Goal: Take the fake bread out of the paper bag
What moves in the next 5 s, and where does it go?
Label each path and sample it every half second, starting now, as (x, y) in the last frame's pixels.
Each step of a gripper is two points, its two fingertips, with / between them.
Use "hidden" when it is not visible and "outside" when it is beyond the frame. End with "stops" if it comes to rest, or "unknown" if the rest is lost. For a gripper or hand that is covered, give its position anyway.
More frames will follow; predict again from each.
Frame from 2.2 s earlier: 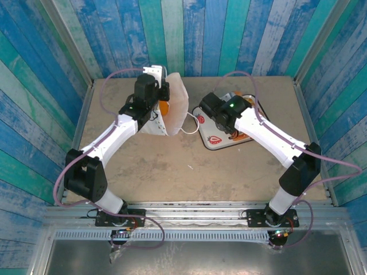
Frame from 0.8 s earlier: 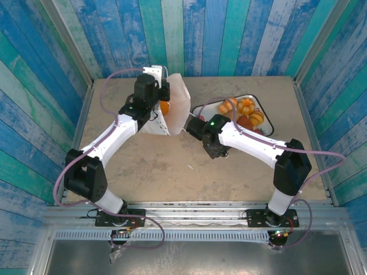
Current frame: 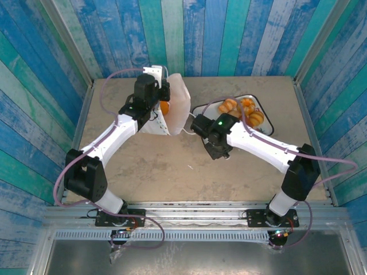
white paper bag: (163, 109) (167, 109) (169, 111) (170, 112) (170, 114) (170, 115) (169, 117) (169, 117) (169, 117) (166, 116) (162, 114)
round orange bun: (161, 107) (163, 104) (165, 105) (167, 105) (169, 105) (170, 106) (170, 106) (170, 107) (170, 107) hidden hidden
white-tipped metal tongs: (221, 138) (232, 128) (210, 128) (192, 123) (184, 123) (177, 126) (173, 126) (171, 126) (171, 126) (178, 123) (192, 120)
robot's left gripper: (166, 81)/(166, 81) (169, 84)/(169, 84) (175, 87)/(175, 87) (177, 91)/(177, 91) (179, 96)/(179, 96) (179, 98)/(179, 98) (179, 99)/(179, 99) (179, 100)/(179, 100) (179, 100)/(179, 100) (176, 98)/(176, 98) (167, 91)/(167, 91)
robot's right gripper: (219, 152)/(223, 149) (231, 137)/(236, 135) (211, 135)/(215, 134) (193, 130)/(198, 129) (184, 130)/(190, 129) (176, 137)/(184, 137) (173, 135)/(182, 137) (169, 133)/(177, 135) (170, 132)/(175, 134) (176, 132)/(182, 133) (191, 126)/(198, 126)

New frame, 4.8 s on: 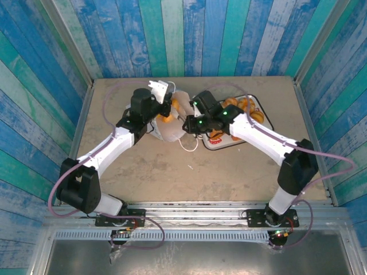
golden croissant: (170, 111) (193, 108) (217, 108) (216, 107) hidden hidden hidden (222, 100) hidden hidden hidden
white-tipped metal tongs: (184, 121) (206, 120) (228, 120) (221, 112) (218, 109) (217, 109) (215, 110) (214, 111) (213, 111) (212, 111) (209, 114)
robot's left gripper: (171, 94)/(171, 94) (164, 89)/(164, 89) (164, 89)/(164, 89) (160, 90)/(160, 90) stops
robot's right gripper: (184, 128)/(190, 128) (207, 126)/(214, 125) (225, 129)/(233, 127) (221, 122)/(228, 120) (219, 119)/(225, 116) (219, 118)/(224, 115) (214, 121)/(219, 117) (216, 120)/(221, 117) (217, 118)/(223, 115) (213, 119)/(219, 116) (213, 122)/(219, 119)

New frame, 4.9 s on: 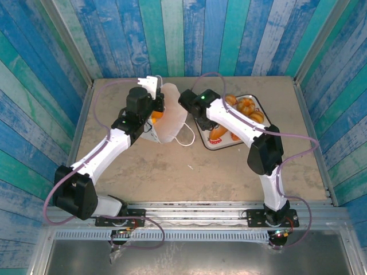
white paper bag: (159, 114) (159, 114) (155, 112) stops
white-tipped metal tongs: (209, 113) (208, 114) (208, 115) (207, 117) (204, 117) (206, 116) (210, 116) (214, 116) (214, 117) (214, 116) (209, 122)
robot's left gripper: (160, 89)/(160, 89) (159, 89)/(159, 89) (154, 88)/(154, 88) (148, 86)/(148, 86) (149, 86)/(149, 86) (150, 86)/(150, 86) stops
robot's right gripper: (213, 122)/(218, 118) (216, 122)/(221, 118) (213, 125)/(220, 119) (208, 129)/(215, 123) (204, 127)/(212, 122) (212, 118)/(221, 113) (216, 117)/(225, 113) (216, 122)/(225, 118) (216, 123)/(223, 121) (213, 121)/(220, 120) (209, 129)/(216, 128)

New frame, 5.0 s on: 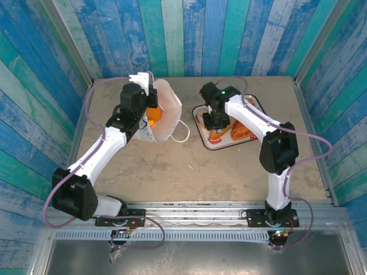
white paper bag: (153, 112) (153, 112) (153, 112) (153, 112) (156, 114) (159, 117) (160, 121) (162, 124) stops
round orange bun: (153, 112) (153, 112) (153, 112) (154, 112) (160, 111) (166, 112) (167, 114) (169, 116) stops
small yellow bread roll: (146, 123) (146, 123) (146, 123) (147, 123) (151, 124) (156, 126) stops
white-tipped metal tongs: (209, 122) (210, 120) (210, 118) (211, 113) (211, 108) (198, 117) (184, 129) (184, 134) (182, 135) (179, 134) (174, 139)
robot's left gripper: (152, 86)/(152, 86) (152, 86)/(152, 86) (152, 86)/(152, 86) (153, 86)/(153, 86) (160, 88)/(160, 88) (166, 90)/(166, 90) (171, 102)/(171, 102) (174, 106)/(175, 106) stops
robot's right gripper: (209, 129)/(216, 128) (209, 131)/(218, 130) (208, 130)/(218, 128) (210, 122)/(220, 120) (218, 107)/(228, 106) (195, 128)/(203, 124) (191, 137)/(199, 134) (191, 145)/(199, 141) (184, 140)/(193, 135) (182, 140)/(190, 136) (177, 148)/(185, 143)

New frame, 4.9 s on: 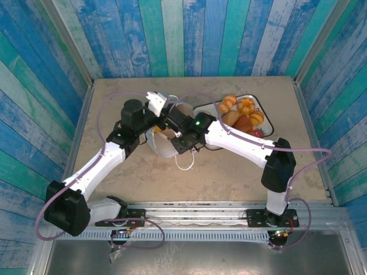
round orange bun: (170, 117) (168, 115) (168, 116) (168, 115) (169, 115) (167, 112) (165, 112) (165, 112) hidden (165, 112) (169, 113)
white-tipped metal tongs: (174, 139) (172, 139) (173, 141) (174, 136) (178, 129) (175, 120) (174, 119) (174, 118) (173, 116) (175, 118) (180, 119)
robot's right gripper: (178, 147)/(185, 142) (179, 149)/(186, 143) (181, 150)/(187, 145) (181, 142)/(188, 138) (183, 137)/(191, 132) (177, 127)/(186, 122) (178, 128)/(188, 122) (179, 127)/(187, 121) (174, 124)/(180, 120) (178, 128)/(183, 124) (183, 128)/(188, 124)

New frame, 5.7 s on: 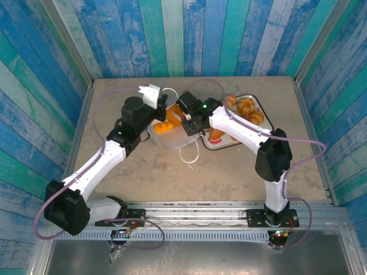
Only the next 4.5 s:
white paper bag: (166, 120) (163, 118) (160, 115) (158, 113) (158, 116) stops
round orange bun: (174, 115) (174, 111) (173, 105) (173, 96) (189, 77) (223, 75) (236, 87) (241, 99) (238, 102) (229, 108)
small yellow bread roll: (163, 127) (160, 124) (154, 122) (151, 122) (148, 125) stops
white-tipped metal tongs: (187, 121) (188, 119) (188, 116) (194, 113) (210, 101) (235, 100) (240, 107) (239, 114) (236, 118) (235, 128)
robot's left gripper: (167, 96)/(167, 96) (161, 93)/(161, 93) (160, 92)/(160, 92) (158, 88)/(158, 88) (156, 89)/(156, 89) (158, 89)/(158, 89) stops
robot's right gripper: (190, 129)/(196, 126) (191, 128)/(196, 125) (191, 121)/(197, 118) (197, 123)/(203, 120) (208, 113)/(215, 110) (238, 106)/(245, 104) (246, 116)/(252, 113) (248, 123)/(254, 120) (246, 127)/(252, 124) (239, 137)/(246, 133)

